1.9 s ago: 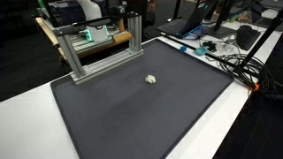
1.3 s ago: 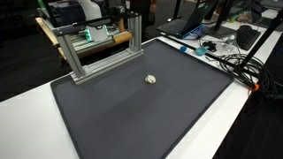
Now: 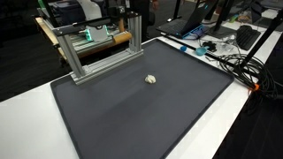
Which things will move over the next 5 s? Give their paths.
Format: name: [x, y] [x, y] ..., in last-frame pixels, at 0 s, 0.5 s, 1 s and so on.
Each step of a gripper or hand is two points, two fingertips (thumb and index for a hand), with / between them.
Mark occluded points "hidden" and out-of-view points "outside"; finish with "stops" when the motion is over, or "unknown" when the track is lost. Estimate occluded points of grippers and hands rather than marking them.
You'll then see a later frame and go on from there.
gripper: [115, 1]/outside [114, 1]/[130, 1] [114, 1]/[130, 1] [110, 4]/[127, 3] [108, 6]/[124, 5] [108, 7]/[125, 5] [113, 12]/[128, 8] [115, 13]/[129, 10] [115, 12]/[129, 10] [115, 13]/[125, 11] [115, 11]/[128, 9]

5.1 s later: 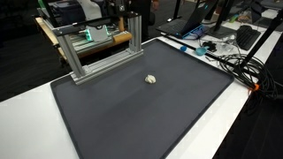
gripper: [115, 12]/[128, 10] [115, 13]/[124, 11] [115, 13]/[124, 11] [115, 13]/[124, 11] [114, 14]/[123, 11] [112, 13]/[122, 10] [110, 10]/[126, 7] [112, 11]/[126, 10] [115, 12]/[126, 11] [114, 11]/[130, 9] [115, 9]/[130, 8]

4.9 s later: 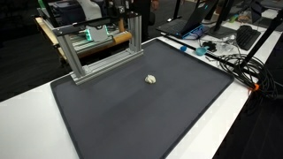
wooden dough roller: [122, 34] [122, 34] [122, 34] [123, 34] [123, 34] [123, 34] [123, 34] [123, 34] [124, 33] [122, 28] [117, 24]
bystander's hand: [152, 8]/[155, 11] [152, 8]/[155, 11] [152, 8]/[154, 11] [152, 8]/[155, 11] [153, 8]/[155, 11] [153, 8]/[155, 11] [153, 8]/[155, 10] [153, 7]/[156, 10] [153, 7]/[155, 9] [153, 6]/[156, 9] [158, 11]/[160, 13]
gripper: [115, 11]/[130, 9] [115, 8]/[130, 6] [115, 9]/[129, 7] [114, 10]/[127, 8] [115, 10]/[124, 9] [114, 10]/[126, 8] [115, 11]/[123, 9] [114, 11]/[123, 9] [115, 11]/[122, 9] [111, 2]/[120, 0] outside

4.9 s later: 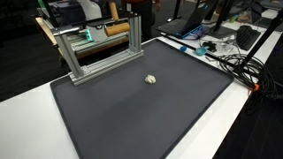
wooden dough roller: [116, 24] [118, 25] [116, 33] [117, 38] [135, 37] [146, 38] [147, 45] [148, 55] [150, 60] [151, 63] [151, 67]
bystander's hand: [156, 10]/[158, 12] [167, 15]/[169, 19] [167, 16]/[170, 19] [168, 18]/[171, 21] [163, 18]/[165, 21] [163, 16]/[166, 19] [166, 14]/[168, 17] [166, 14]/[168, 18] [167, 16]/[169, 19] stops
gripper: outside outside outside [103, 0]/[115, 0] [126, 7]/[135, 6] [140, 11]/[149, 9] [142, 18]/[151, 16] [143, 34]/[152, 32] [144, 39]/[153, 37] [144, 42]/[153, 40] [147, 45]/[156, 44]

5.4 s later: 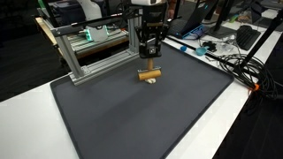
wooden dough roller: [149, 72] [149, 74] [149, 73] [151, 75] [152, 77] [150, 72] [150, 68] [150, 71] [147, 72] [146, 68] [144, 61]
gripper: [146, 51]/[155, 50] [146, 53]/[155, 52] [146, 52]/[155, 51] [148, 54]/[157, 53] [149, 58]/[158, 57] [150, 53]/[161, 52] [145, 43]/[155, 42] [146, 49]/[155, 48] [145, 52]/[153, 51] [142, 52]/[151, 51] [140, 41]/[148, 40]

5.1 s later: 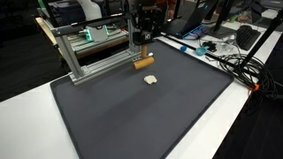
wooden dough roller: [144, 60] [149, 64] [154, 68] [151, 73] [152, 74] [150, 72] [150, 64] [151, 56] [151, 50] [151, 58] [151, 67]
gripper: [140, 38]/[148, 36] [148, 34]/[156, 32] [150, 47]/[159, 46] [149, 51]/[157, 50] [149, 53]/[158, 52] [148, 52]/[156, 51] [145, 52]/[154, 52] [142, 35]/[149, 33] [152, 24]/[156, 22] [153, 33]/[157, 31] [159, 41]/[158, 37]

